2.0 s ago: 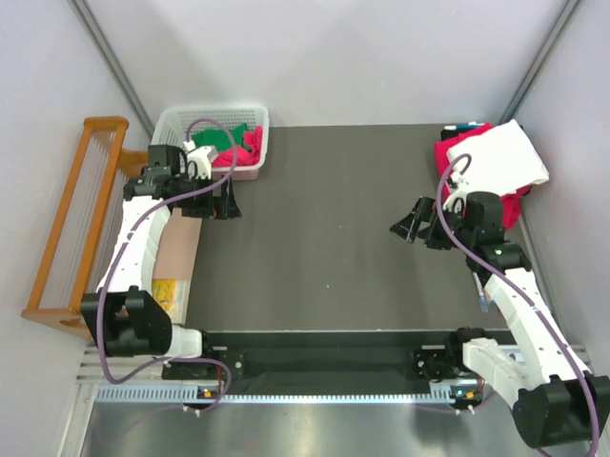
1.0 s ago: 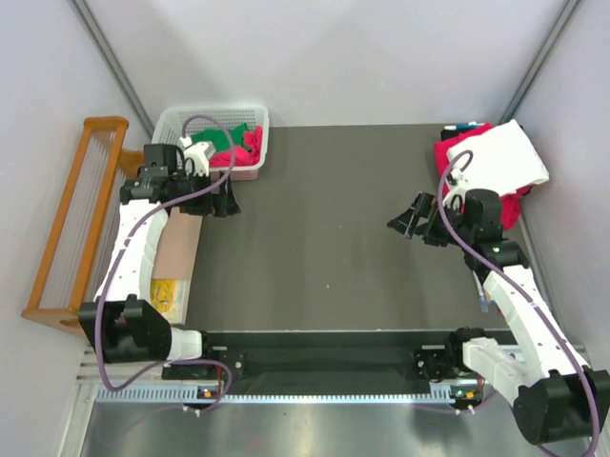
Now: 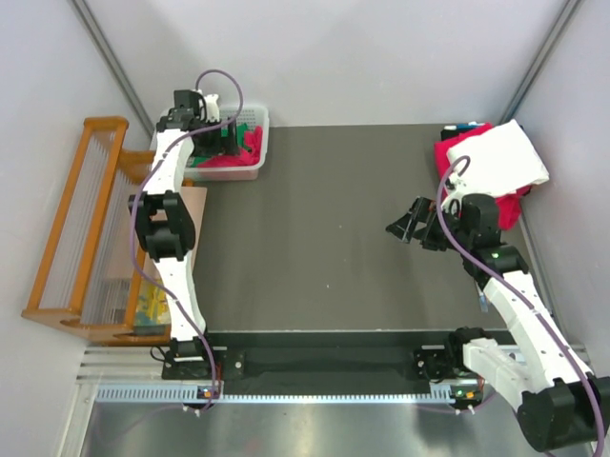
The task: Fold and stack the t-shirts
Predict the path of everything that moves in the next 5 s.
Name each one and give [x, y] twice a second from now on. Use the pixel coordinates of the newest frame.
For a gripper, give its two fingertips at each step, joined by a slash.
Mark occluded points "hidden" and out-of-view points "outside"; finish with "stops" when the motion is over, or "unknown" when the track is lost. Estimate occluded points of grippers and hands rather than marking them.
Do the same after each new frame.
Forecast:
red t-shirt: [236, 153] [238, 155] [238, 148] [241, 142] [274, 182] [327, 226] [350, 210] [374, 244] [339, 270] stops
green t-shirt: [220, 143] [223, 145] [225, 150] [227, 154] stops
robot's left gripper: [213, 156]/[240, 155] [228, 165]/[235, 165] [232, 159]/[232, 159] [215, 94]/[215, 94] [269, 132]/[270, 133] [313, 191]/[313, 191] [356, 181]/[356, 181] [366, 204]/[367, 205] [294, 237]/[300, 250] [290, 240]/[304, 249] [312, 249]/[326, 257]
robot's right gripper: [388, 227]/[413, 233] [384, 229]/[408, 234] [382, 229]/[404, 233] [379, 237]/[401, 241] [381, 236]/[402, 240] [384, 235]/[406, 238] [389, 232]/[412, 235] [390, 231]/[413, 235] [387, 232]/[410, 235] [385, 233]/[407, 236] [381, 237]/[396, 240]

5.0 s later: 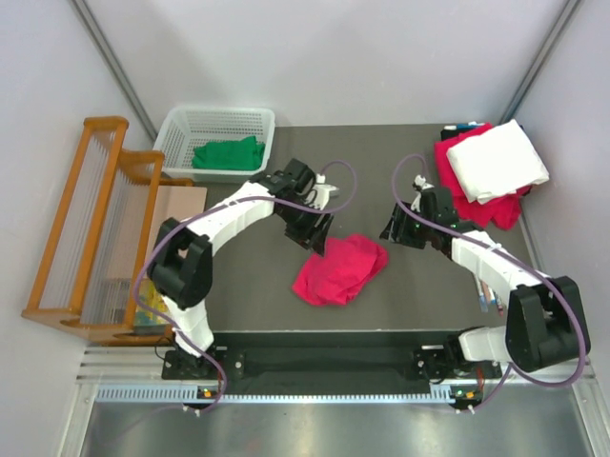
red t-shirt: [339, 270] [339, 270] [339, 267] [339, 257] [332, 193] [344, 216] [348, 197] [336, 215] [326, 269] [334, 277] [334, 277]
robot's left gripper: [310, 249]/[324, 256] [319, 251]/[333, 258] [324, 249]/[337, 256] [332, 244]/[332, 244] [283, 154]/[283, 154] [267, 184]/[267, 184] [268, 175]/[268, 175] [277, 172]/[277, 172] [250, 240]/[270, 256] [264, 206]/[286, 216] [260, 224]/[283, 232]
robot's right gripper: [382, 236]/[396, 239] [379, 254]/[392, 257] [375, 254]/[387, 257] [380, 256]/[380, 256] [403, 181]/[403, 181] [426, 176]/[426, 176] [427, 174]/[427, 174] [422, 166]/[422, 166] [395, 287]/[403, 290] [384, 223]/[398, 227] [381, 236]/[393, 240]

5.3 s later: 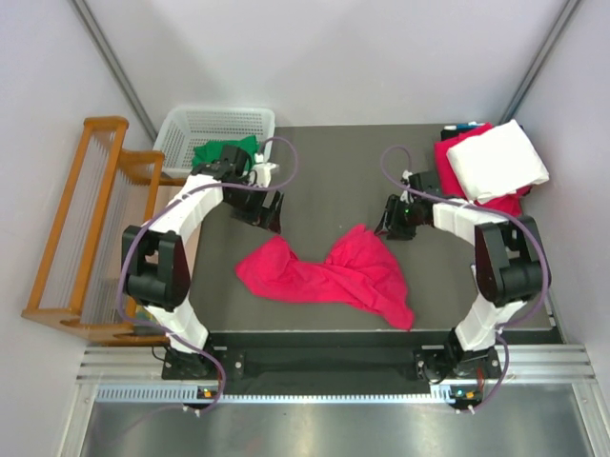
red t-shirt: [334, 277] [334, 277] [334, 276] [330, 244] [322, 233] [316, 267] [319, 288] stops
robot's left gripper: [257, 224]/[280, 232] [261, 245]/[281, 248] [270, 247]/[270, 247] [260, 198]/[260, 198] [246, 218]/[246, 218] [236, 246]/[238, 249] [238, 246]/[244, 252] [243, 245]/[253, 252] [243, 266]/[251, 271] stops
robot's right gripper: [376, 233]/[386, 237] [371, 232]/[378, 235] [373, 238]/[373, 238] [386, 193]/[386, 193] [412, 194]/[412, 194] [408, 300]/[408, 300] [408, 320]/[414, 321] [397, 294]/[410, 299] [352, 238]/[365, 240] [345, 217]/[358, 218] [342, 219]/[353, 220]

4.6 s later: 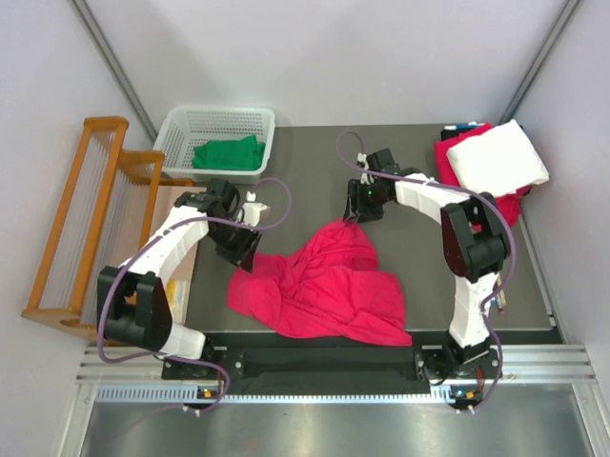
red t-shirt: [319, 288] [319, 288] [319, 288] [358, 246] [358, 250] [357, 250] [357, 250] [357, 250] [357, 250] [359, 251] [362, 235]
robot's left gripper: [243, 267]/[252, 272] [243, 264]/[255, 270] [238, 261]/[257, 269] [242, 249]/[261, 256] [258, 225]/[278, 232] [276, 223]/[277, 223] [280, 207]/[280, 207] [273, 199]/[290, 204] [285, 222]/[301, 230] [292, 226]/[293, 226] [291, 188]/[291, 188]
robot's right gripper: [345, 220]/[357, 221] [340, 215]/[350, 216] [346, 218]/[346, 218] [402, 132]/[402, 132] [385, 166]/[385, 166] [385, 165]/[385, 165] [385, 166]/[385, 166] [385, 166]/[385, 166] [385, 166]/[385, 166] [384, 170]/[384, 170] [387, 158]/[387, 158]

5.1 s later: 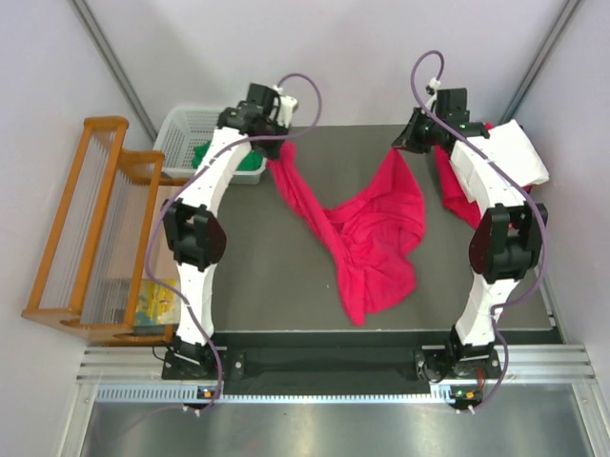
red t-shirt: [362, 231] [356, 227] [361, 229] [374, 238] stops
robot's left gripper: [278, 159]/[278, 159] [257, 202]/[257, 202] [242, 261]/[248, 270] [246, 255]/[264, 271] [266, 254]/[283, 266] [285, 268]/[291, 272] [284, 269]/[296, 279] [290, 278]/[290, 278] [276, 179]/[276, 179] [251, 271]/[264, 282] [263, 260]/[279, 274]
robot's right gripper: [394, 145]/[394, 145] [411, 134]/[411, 134] [432, 115]/[432, 115] [434, 121]/[434, 121] [432, 122]/[432, 122] stops

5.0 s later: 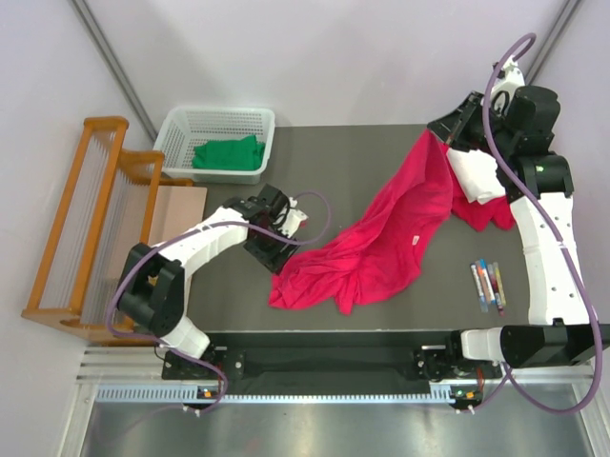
red t-shirt: [374, 239] [374, 239] [374, 239] [373, 238] [371, 230] [350, 222] [362, 251] [370, 275] [351, 271] [346, 266] [347, 256]
robot's left gripper: [263, 260]/[279, 274] [275, 277]/[289, 288] [285, 281]/[288, 283] [288, 276]/[288, 276] [281, 210]/[281, 210] [241, 185]/[241, 185] [207, 196]/[207, 196] [239, 241]/[239, 241] [249, 271]/[249, 271] [237, 244]/[237, 244] [240, 242]/[240, 242]
robot's right gripper: [430, 124]/[430, 124] [430, 125]/[430, 125] [429, 125]/[429, 125] [429, 126]/[429, 126] [429, 126]/[429, 126] [443, 125]/[443, 125] [539, 171]/[539, 171] [445, 134]/[445, 134] [409, 141]/[409, 141] [401, 144]/[401, 144] [400, 130]/[400, 130]

